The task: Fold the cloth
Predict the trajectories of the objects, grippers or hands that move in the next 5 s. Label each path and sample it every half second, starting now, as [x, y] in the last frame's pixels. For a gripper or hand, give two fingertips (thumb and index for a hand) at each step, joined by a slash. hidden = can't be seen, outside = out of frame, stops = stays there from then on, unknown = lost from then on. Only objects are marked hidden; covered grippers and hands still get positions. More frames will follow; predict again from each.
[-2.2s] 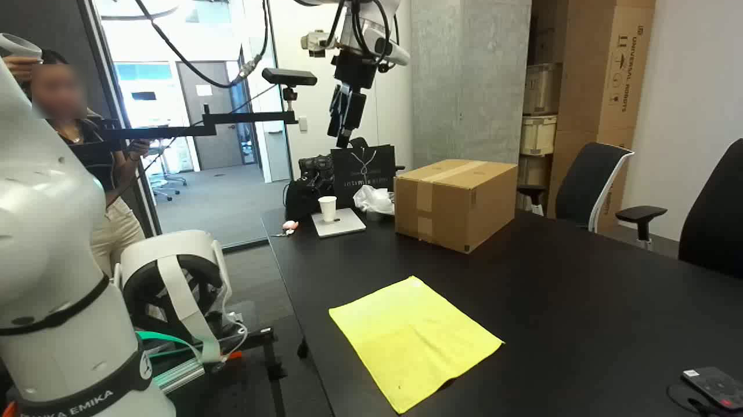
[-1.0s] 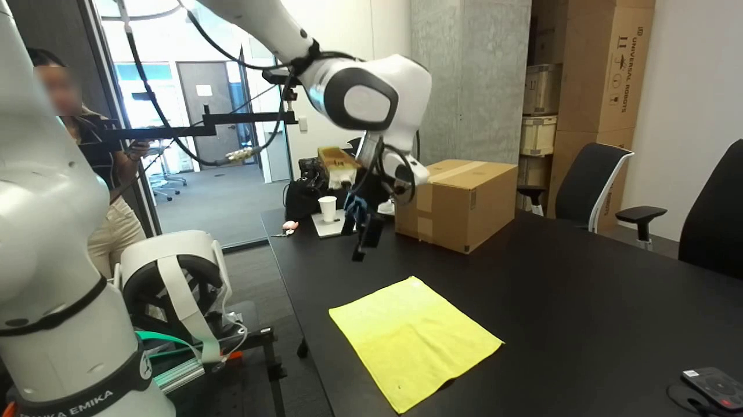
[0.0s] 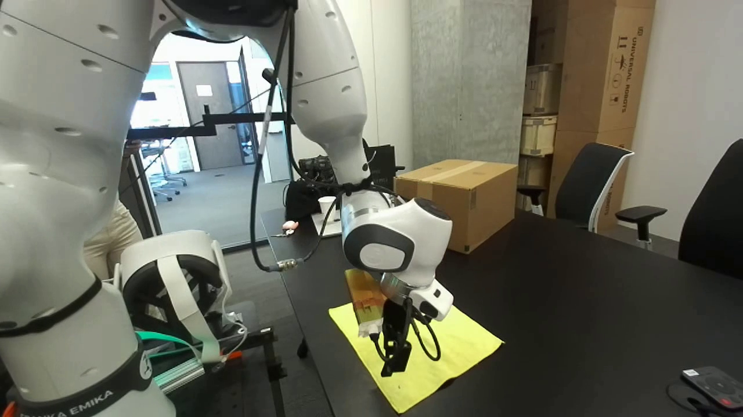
yellow cloth: [414, 339] [414, 339] [414, 339] [414, 339] [414, 339] [414, 338] [414, 337] [414, 334] [414, 330] [418, 326] [428, 324]
gripper: [386, 374]/[374, 339] [403, 397]/[391, 359] [408, 406]/[394, 368] [420, 414]/[404, 375] outside/[401, 379] [418, 409]/[396, 374] [411, 396]/[399, 378] [405, 381]/[405, 380] [404, 357]/[403, 356] [411, 326]/[411, 325] [448, 320]/[448, 319]

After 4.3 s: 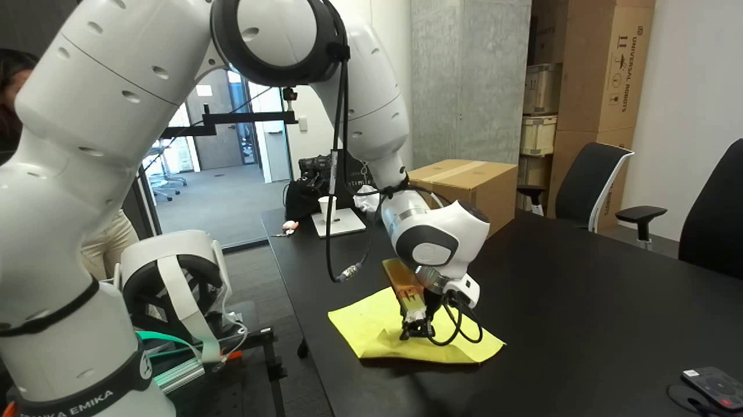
yellow cloth: [413, 328] [423, 325] [433, 322] [441, 320] stops
gripper: [404, 340]/[403, 339] [432, 321]/[431, 319] [461, 315]/[461, 314] [473, 315]/[473, 303] [443, 311]/[442, 287] [392, 300]/[386, 281] [365, 295]/[356, 283] [352, 291]/[344, 282] [362, 293]/[354, 286] [362, 297]/[355, 289] [367, 301]/[360, 294]

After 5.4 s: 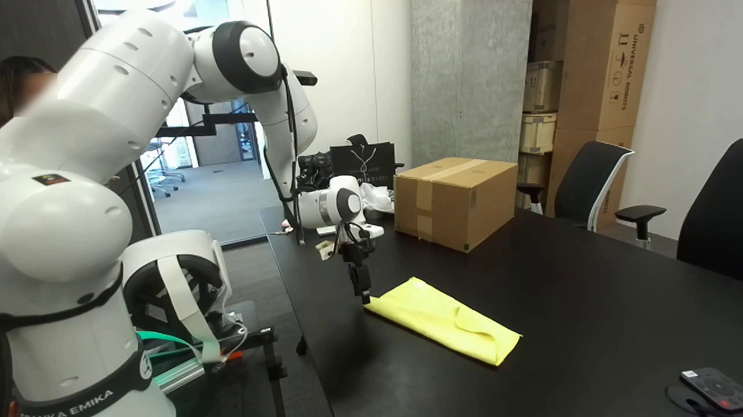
gripper: [367, 303]/[359, 295] [371, 306]/[362, 299] [382, 304]/[373, 296] [380, 310]/[370, 302] [375, 311]/[365, 303] [377, 312]/[367, 303] [378, 312]/[368, 304] [378, 311]/[370, 305] [378, 310]/[370, 305] [376, 310]/[373, 308] [378, 307]/[377, 306]

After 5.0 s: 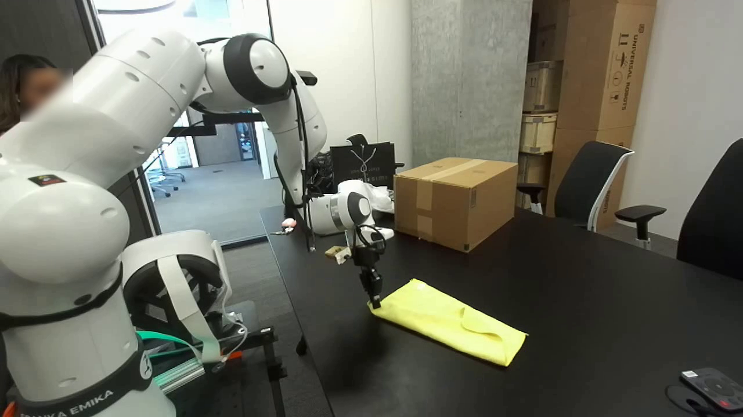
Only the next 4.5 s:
human hand on the left: outside outside [150, 172]/[159, 174] [170, 180]/[179, 184] [167, 173]/[175, 177] [98, 144]/[106, 148] [38, 118]/[45, 123] outside outside outside
gripper: [378, 307]/[377, 306] [389, 289]/[388, 289] [403, 271]/[402, 271] [419, 272]/[418, 272] [424, 273]/[423, 273] [426, 264]/[417, 259] [425, 252]/[414, 242] [410, 241]/[397, 229] [388, 231]/[370, 218] [371, 216]/[348, 202]

